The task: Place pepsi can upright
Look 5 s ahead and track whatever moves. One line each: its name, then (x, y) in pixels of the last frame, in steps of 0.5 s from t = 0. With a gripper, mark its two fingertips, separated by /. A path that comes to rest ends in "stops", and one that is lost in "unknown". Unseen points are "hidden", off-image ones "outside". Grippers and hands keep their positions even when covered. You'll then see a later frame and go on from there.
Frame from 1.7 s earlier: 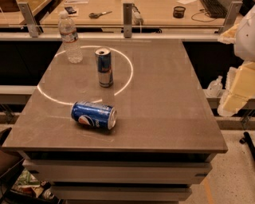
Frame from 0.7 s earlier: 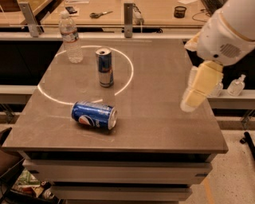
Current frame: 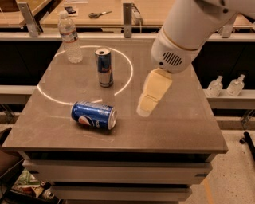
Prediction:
robot gripper with yellow fingers: (143, 114)/(148, 88) (122, 121)/(128, 93) (112, 124)/(119, 95) (104, 124)/(111, 95) (90, 121)/(98, 92) (84, 129)/(94, 100) (78, 137)/(90, 107) (71, 137)/(84, 107) (75, 136)/(87, 107) (82, 132)/(93, 107) (89, 125)/(96, 108)

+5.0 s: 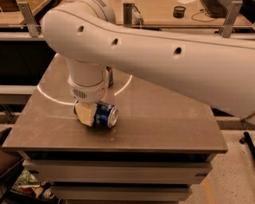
blue pepsi can: (96, 113) (96, 112) (96, 110) (97, 106) (100, 99) (102, 92) (102, 86) (102, 87) (101, 87) (98, 86) (96, 84)
robot gripper with yellow fingers: (89, 125)/(96, 108) (89, 124)/(96, 107) (90, 122)/(96, 106) (90, 119)/(97, 102) (93, 111)/(99, 95) (95, 104)/(101, 88) (94, 98)/(101, 83) (92, 97)/(99, 81) (90, 97)/(97, 80) (88, 96)/(95, 78) (86, 95)/(92, 76)

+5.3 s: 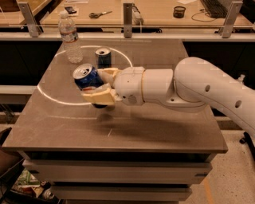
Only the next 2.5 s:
blue pepsi can: (92, 86) (94, 90) (97, 94) (100, 96) stops
robot gripper with yellow fingers: (83, 96)/(89, 78) (85, 99)/(91, 82) (88, 102)/(94, 85) (90, 104)/(96, 88) stops

